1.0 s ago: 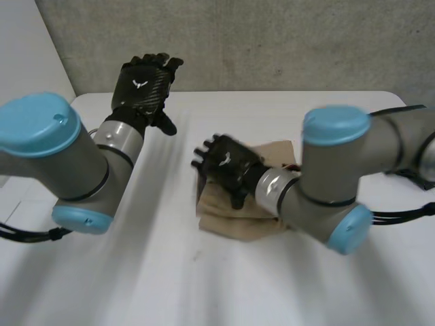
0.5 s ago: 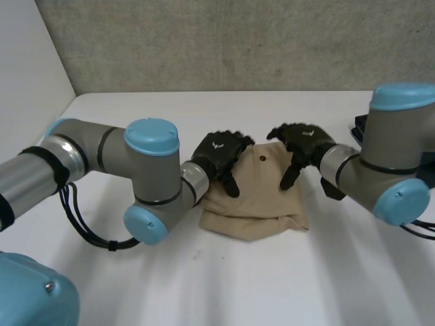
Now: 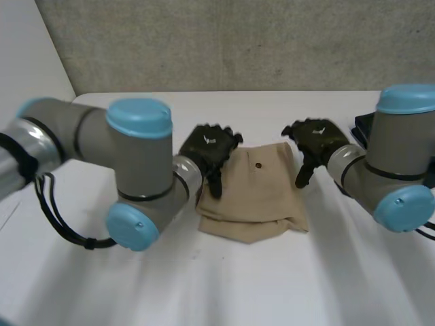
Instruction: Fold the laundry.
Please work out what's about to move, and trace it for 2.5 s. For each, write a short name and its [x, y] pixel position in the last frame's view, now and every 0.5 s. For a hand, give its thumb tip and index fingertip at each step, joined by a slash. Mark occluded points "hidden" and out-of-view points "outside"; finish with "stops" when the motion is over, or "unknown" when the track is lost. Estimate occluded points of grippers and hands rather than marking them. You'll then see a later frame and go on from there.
folded tan shorts: [250, 192] [250, 192] [249, 188] [248, 184] [271, 157] [330, 95]
left black-gloved robot hand: [217, 196]/[241, 140] [219, 174]/[252, 103] [220, 172]/[254, 98] [220, 175]/[254, 101] [219, 177]/[253, 103] [218, 178]/[252, 105]
right black-gloved robot hand: [300, 185]/[283, 134] [277, 232]/[258, 173] [269, 226]/[252, 176] [265, 208]/[250, 170] [287, 171]/[275, 138] [347, 99]/[340, 66]

